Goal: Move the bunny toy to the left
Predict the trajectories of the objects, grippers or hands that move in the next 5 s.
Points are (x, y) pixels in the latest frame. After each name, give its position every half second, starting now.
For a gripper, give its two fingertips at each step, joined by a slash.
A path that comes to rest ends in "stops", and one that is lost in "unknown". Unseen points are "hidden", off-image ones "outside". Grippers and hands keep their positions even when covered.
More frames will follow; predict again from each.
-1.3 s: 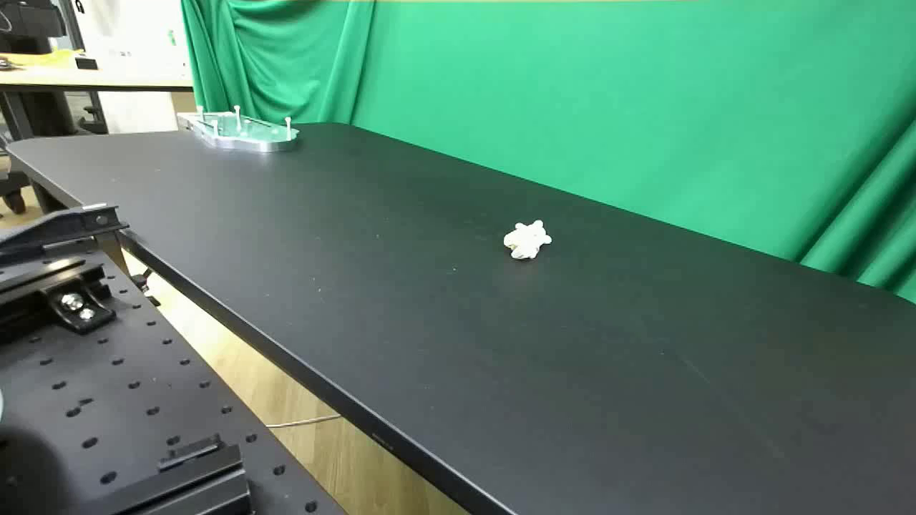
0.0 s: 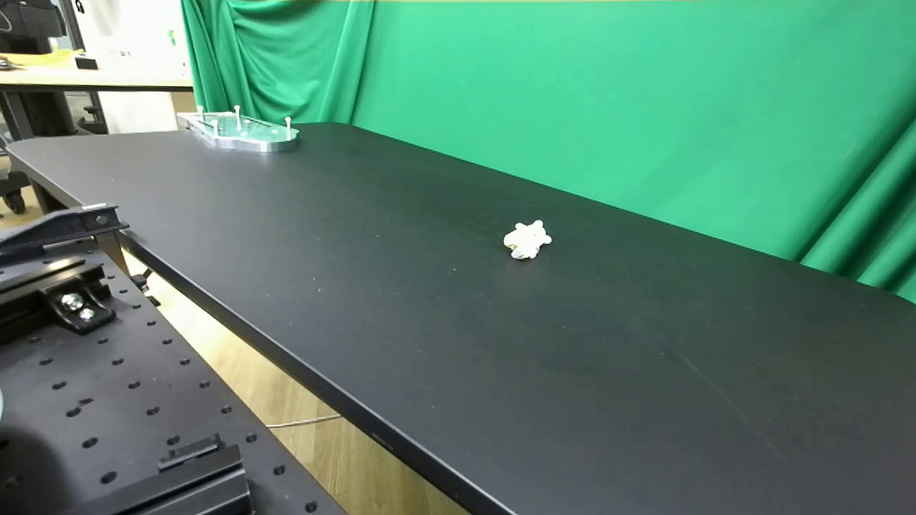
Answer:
small white bunny toy: (527, 239) (527, 239) (527, 239) (527, 239) (527, 239) (527, 239) (527, 239) (527, 239) (526, 239) (521, 238) (520, 221)
black Robotiq gripper: outside outside outside (530, 99)/(637, 104) (535, 109)/(638, 117) (550, 145)/(636, 168) (530, 172)/(604, 199) (511, 198)/(574, 230) (509, 212)/(564, 241) (506, 222)/(534, 237) (510, 208)/(533, 223)

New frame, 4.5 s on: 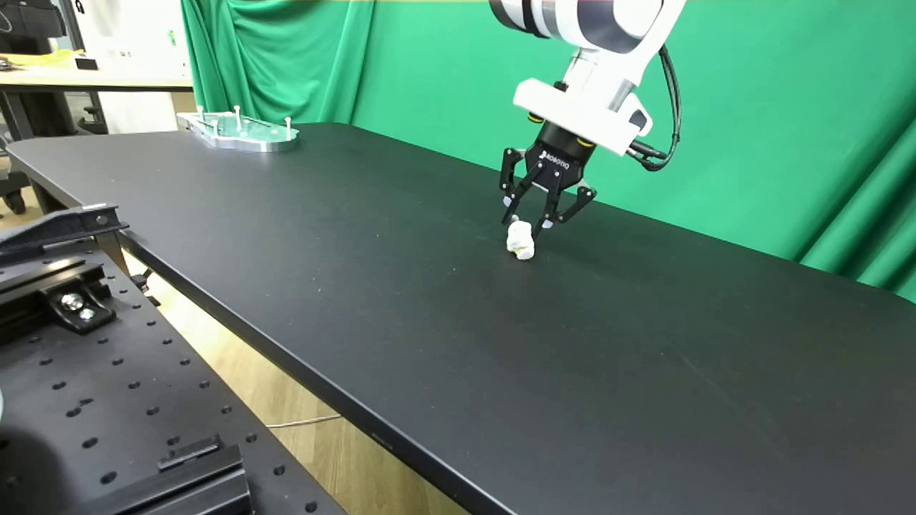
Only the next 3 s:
small white bunny toy: (521, 239) (520, 222) (513, 204) (488, 186) (458, 192) (447, 195) (447, 195)
black Robotiq gripper: (505, 223)/(534, 237) (509, 209)/(533, 223) (506, 193)/(526, 206) (478, 176)/(501, 184) (443, 176)/(473, 183) (438, 171)/(484, 178) (458, 166)/(510, 164)

